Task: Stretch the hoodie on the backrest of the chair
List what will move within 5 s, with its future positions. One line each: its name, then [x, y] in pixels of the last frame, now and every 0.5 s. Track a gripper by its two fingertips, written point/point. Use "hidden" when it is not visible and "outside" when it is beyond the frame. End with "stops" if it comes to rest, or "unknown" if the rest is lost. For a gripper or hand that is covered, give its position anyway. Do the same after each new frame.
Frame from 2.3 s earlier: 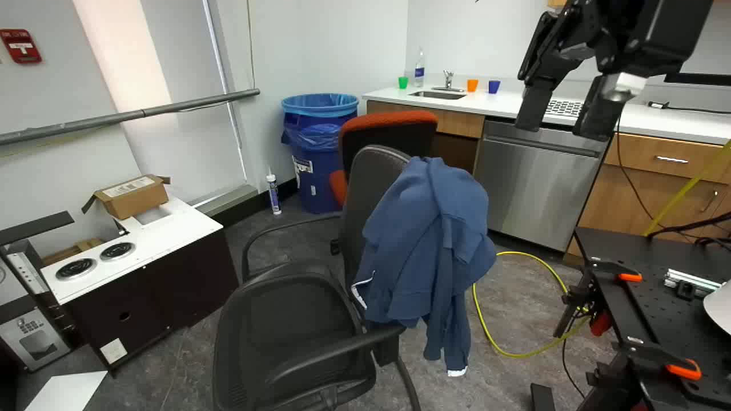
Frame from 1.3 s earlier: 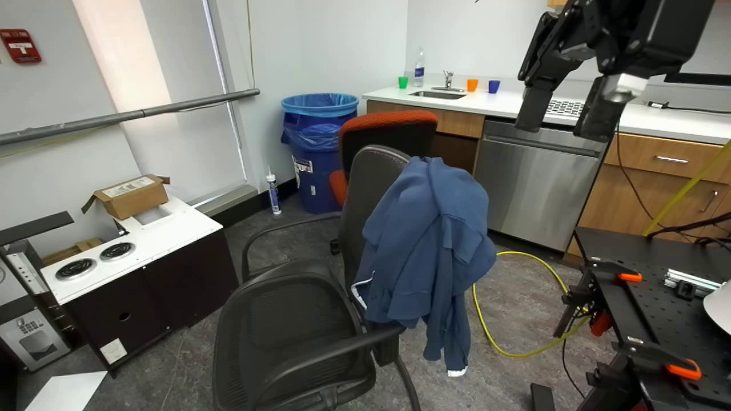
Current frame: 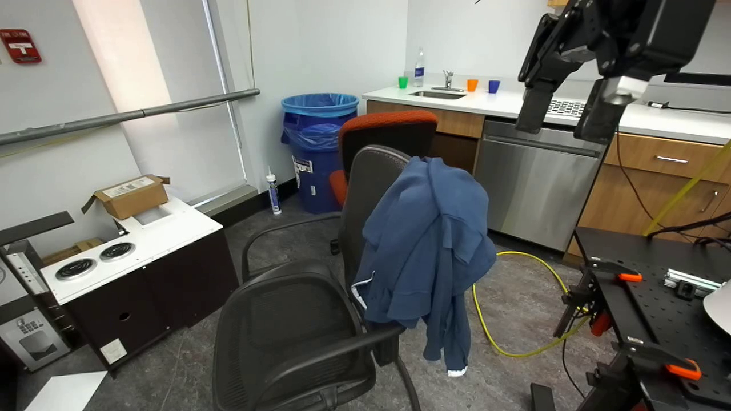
gripper: [526, 129]/[583, 138] [520, 132]/[569, 144] [501, 118]/[522, 135] [491, 99]/[486, 120] [493, 98]/[470, 114] [498, 106]/[466, 119] [496, 119]/[461, 133] [486, 141]/[452, 158] [459, 161]/[427, 179] [453, 161]/[421, 179] [450, 162]/[419, 180]

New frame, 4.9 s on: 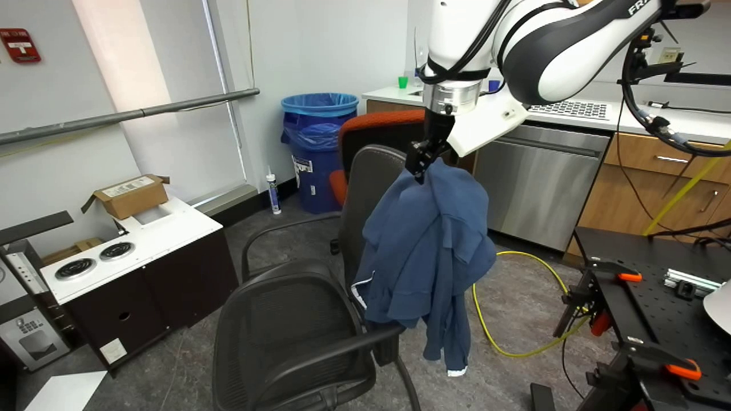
gripper: [451, 162]/[420, 180] [450, 162]/[418, 179] [449, 161]/[417, 179] [456, 164]/[425, 181] [466, 168]/[437, 184] [457, 177]/[446, 183] [450, 180]/[448, 181] [425, 174]/[424, 175] [414, 163]/[413, 165] [404, 158]/[404, 160] [367, 160]/[367, 162]

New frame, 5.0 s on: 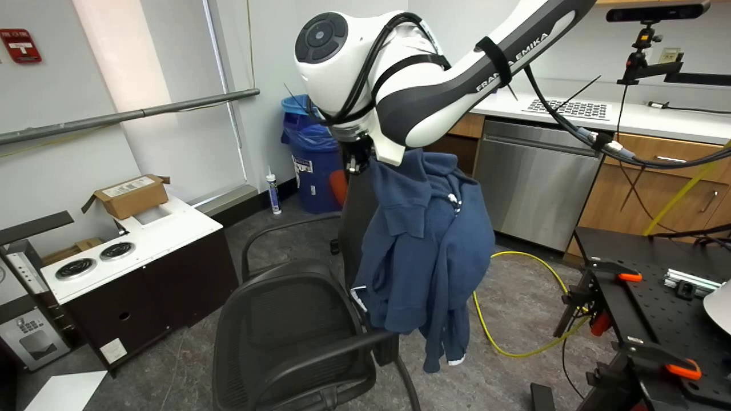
blue hoodie: [426, 247] [422, 243] [412, 240] [404, 244] [405, 246] [410, 249] [417, 255] stops
gripper: [367, 160]/[367, 162] [353, 154]/[353, 155] [325, 156]/[324, 158] [290, 173]/[290, 175] [292, 188]/[292, 190] [308, 187]/[307, 201] [321, 173]/[320, 205] [325, 176]/[323, 210] [328, 160]/[319, 198] [348, 137]/[330, 174] [385, 121]/[361, 156]

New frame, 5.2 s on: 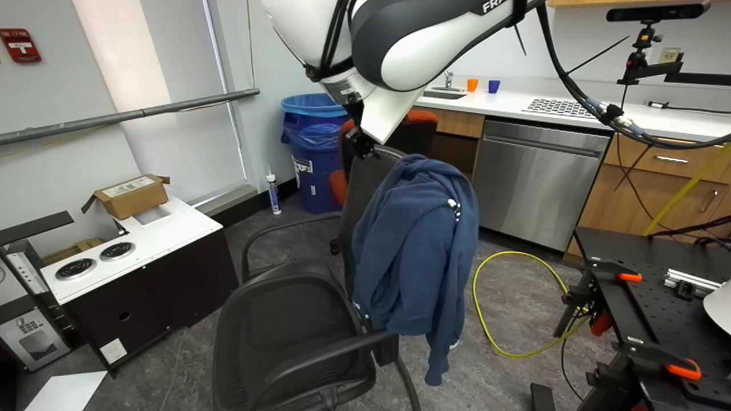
gripper: [403, 118]/[377, 152] [450, 136]/[424, 169] [477, 157]/[454, 189] [480, 145]/[457, 177] [489, 132]/[466, 162] [488, 135]/[468, 166] [484, 140]/[467, 172] [474, 144]/[459, 177] [467, 147]/[454, 179] [464, 152]/[453, 179] [460, 164]/[456, 173]

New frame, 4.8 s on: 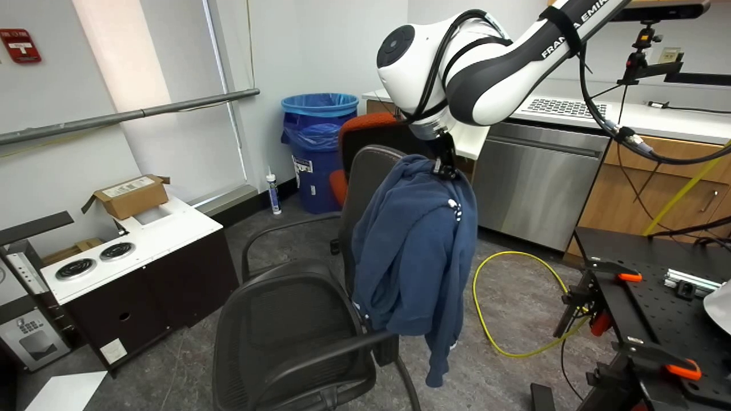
gripper: [461, 160]/[455, 176] [457, 167]/[457, 169] [444, 165]/[444, 166] [438, 158]/[438, 160] [429, 153]/[429, 155] [422, 150]/[422, 151] [419, 150]/[420, 152] [419, 155]/[420, 156] stops

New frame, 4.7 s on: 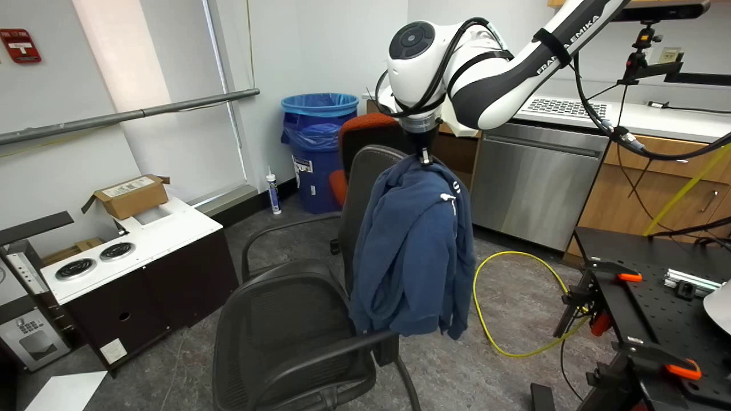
gripper: [423, 158]/[424, 159] [425, 156]/[426, 157] [428, 153]/[428, 154] [427, 150]/[427, 151] [421, 142]/[421, 143] [411, 143]/[412, 145] [409, 148]/[410, 149] [412, 153]/[414, 154] [432, 155]/[433, 156] [432, 143]/[433, 144] [424, 134]/[424, 135]

